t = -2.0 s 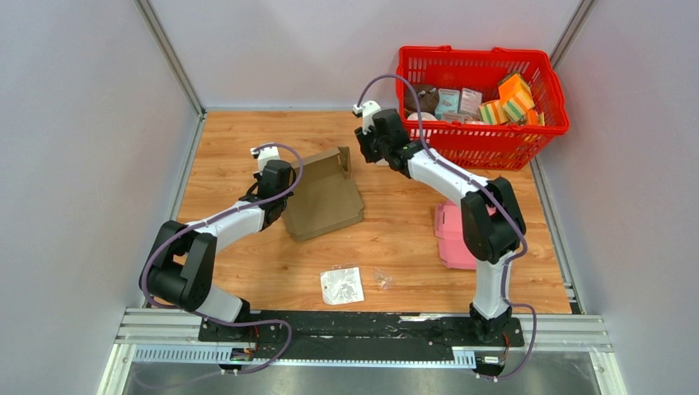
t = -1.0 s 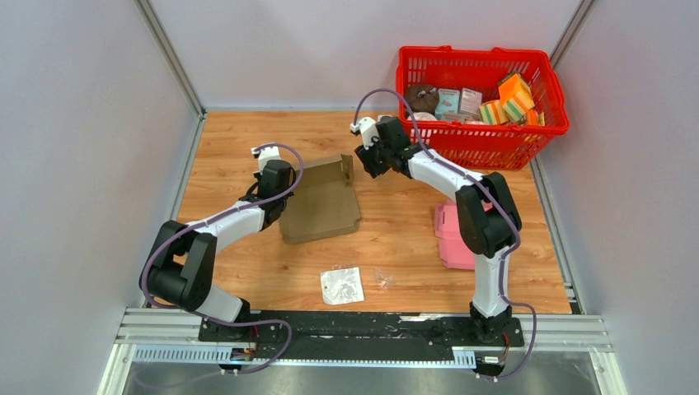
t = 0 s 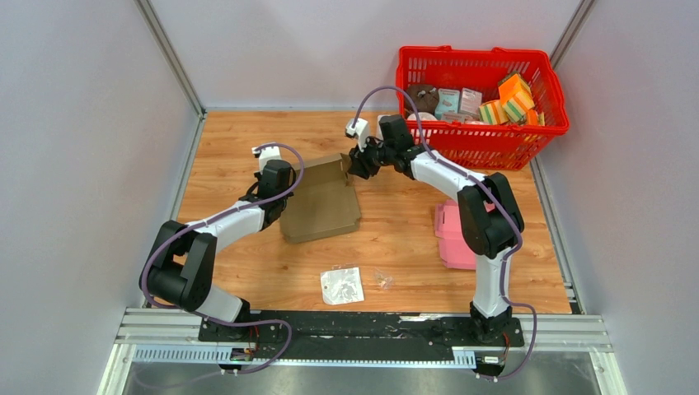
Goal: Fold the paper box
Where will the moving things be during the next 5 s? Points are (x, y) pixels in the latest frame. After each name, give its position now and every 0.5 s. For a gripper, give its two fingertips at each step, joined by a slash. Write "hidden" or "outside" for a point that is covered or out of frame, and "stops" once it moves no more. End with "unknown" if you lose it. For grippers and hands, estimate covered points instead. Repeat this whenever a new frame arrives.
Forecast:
robot's right gripper: (349, 171)/(354, 164) (345, 169)/(347, 167) (327, 169)/(329, 168) (352, 175)/(360, 165) (342, 168)/(347, 161) (335, 169)/(341, 164) (335, 161)/(341, 157) (341, 164)/(349, 156) (336, 164)/(340, 159) (333, 160)/(340, 153) (337, 173)/(346, 163)

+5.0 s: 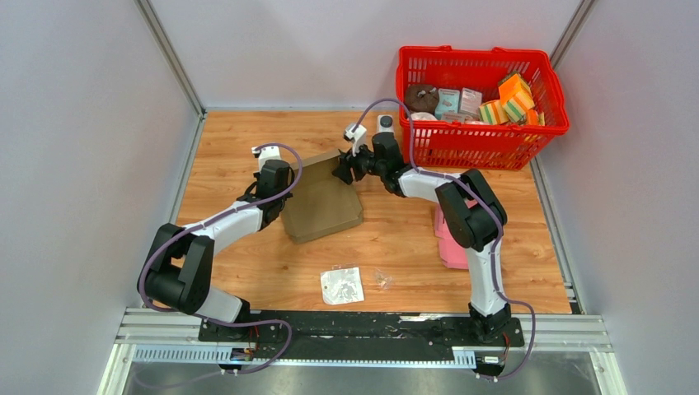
brown cardboard box: (321, 197) (321, 195) (320, 196) (321, 192) (323, 194) (322, 194) (322, 194) (322, 194) (317, 192) (272, 194) (292, 205)
robot's left gripper: (277, 186)/(277, 186) (277, 186)/(277, 186) (277, 186)/(277, 186) (276, 186)/(276, 186) (280, 187)/(280, 187) (268, 198)/(287, 192) (307, 213)/(325, 214) (343, 224)/(353, 238) (339, 222)/(342, 226) (315, 193)/(315, 193) (301, 165)/(301, 165)
robot's right gripper: (335, 171)/(344, 161) (344, 165)/(350, 157) (336, 166)/(340, 161) (335, 156)/(336, 156) (340, 154)/(343, 153) (359, 171)/(388, 166) (373, 203)/(400, 203) (411, 209)/(439, 214) (417, 207)/(446, 212) (390, 219)/(418, 214) (345, 223)/(368, 208)

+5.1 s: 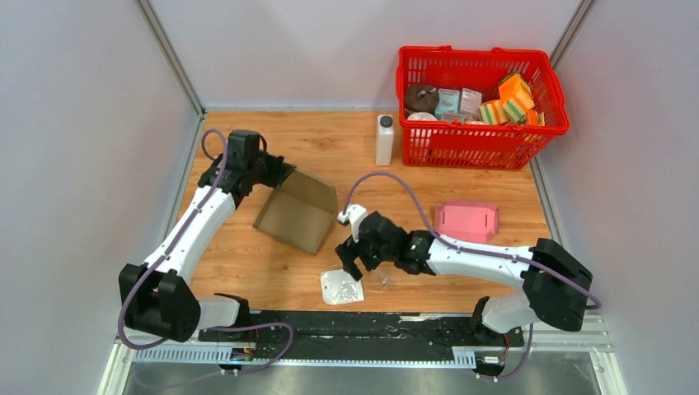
white plastic packet: (342, 286) (340, 288) (339, 294) (344, 298) (345, 298) (344, 298) hidden (289, 202) (280, 215) stops
robot's right gripper: (345, 267)/(365, 246) (347, 281)/(366, 269) (344, 283)/(357, 274) (354, 278)/(354, 278) (339, 285)/(361, 266) (339, 303)/(357, 283) (345, 275)/(352, 269) (305, 209)/(328, 192) (324, 181)/(348, 168) (320, 208)/(342, 191) (275, 211)/(275, 210)

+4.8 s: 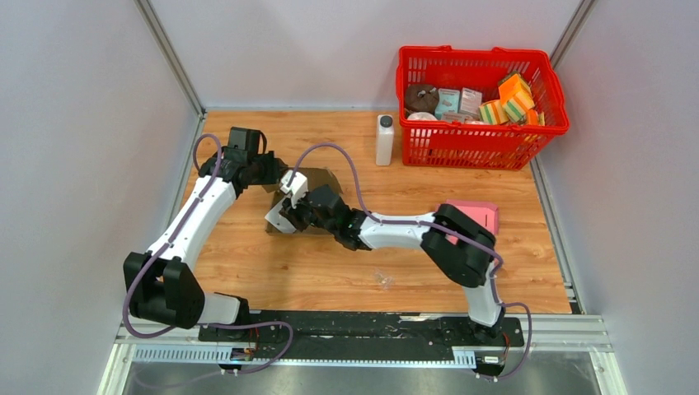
brown cardboard box: (304, 201) (295, 204) (294, 205) (290, 205) (291, 205) stops
robot's left gripper: (284, 167)/(284, 167) (276, 170)/(276, 170) (276, 168)/(276, 168) (274, 169)/(274, 169) (276, 167)/(276, 167) (271, 172)/(274, 149) (255, 175)/(268, 156) (231, 206)/(254, 192) (241, 187)/(265, 182) (250, 182)/(265, 179) (248, 183)/(268, 178)
robot's right gripper: (282, 211)/(284, 208) (272, 206)/(272, 206) (285, 230)/(291, 223) (263, 208)/(264, 206) (284, 224)/(285, 224) (288, 215)/(289, 214) (293, 218)/(304, 208) (324, 196)/(341, 187) (333, 187)/(343, 180) (326, 184)/(336, 178) (327, 182)/(329, 180)

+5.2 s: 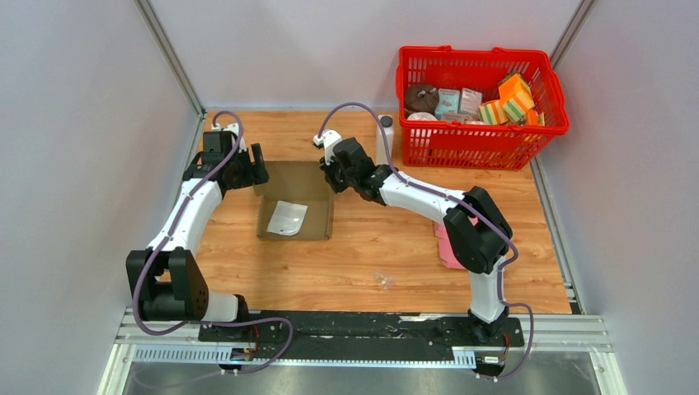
brown cardboard box: (295, 201) (301, 199) (308, 195) (318, 191) (322, 204) (321, 208) (320, 207) (321, 207) (324, 204) stops
white plastic packet: (287, 218) (292, 218) (301, 214) (309, 207) (314, 213) (314, 211) (315, 208) (315, 207) (316, 206) hidden hidden
robot's left gripper: (243, 181)/(267, 176) (255, 179)/(273, 177) (271, 175)/(272, 175) (281, 168)/(281, 168) (285, 185)/(285, 185) (284, 194)/(284, 194) (283, 197)/(283, 197) (285, 198)/(285, 198) (283, 228)/(298, 223) (306, 167)/(310, 165) (315, 193)/(316, 192)
robot's right gripper: (329, 178)/(329, 178) (337, 174)/(337, 174) (340, 171)/(341, 171) (350, 168)/(350, 168) (355, 185)/(355, 185) (352, 202)/(362, 201) (366, 215)/(391, 210) (334, 175)/(354, 182) (344, 213)/(362, 217) (346, 216)/(365, 216) (336, 209)/(347, 209)

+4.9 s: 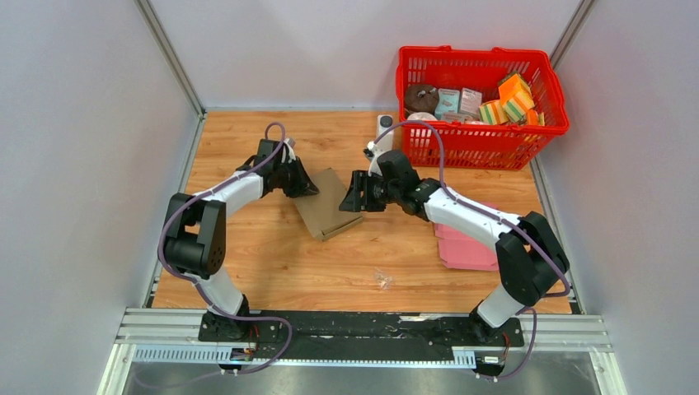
brown cardboard box: (327, 204) (323, 206) (320, 210) (323, 218) (341, 232) (353, 240) (351, 237) (350, 237) (348, 237) (347, 234) (345, 231)
robot's left gripper: (316, 191)/(317, 190) (312, 207)/(313, 206) (295, 167)/(305, 163) (291, 209)/(301, 206) (275, 206)/(289, 201) (290, 241)/(302, 235) (306, 251)/(321, 245) (313, 258)/(327, 248) (310, 259)/(324, 247) (317, 253)/(328, 239) (326, 247)/(331, 238)
robot's right gripper: (340, 209)/(353, 208) (326, 226)/(331, 226) (336, 223)/(342, 224) (348, 215)/(362, 215) (353, 208)/(368, 207) (359, 210)/(378, 209) (365, 210)/(383, 207) (368, 214)/(376, 213) stops

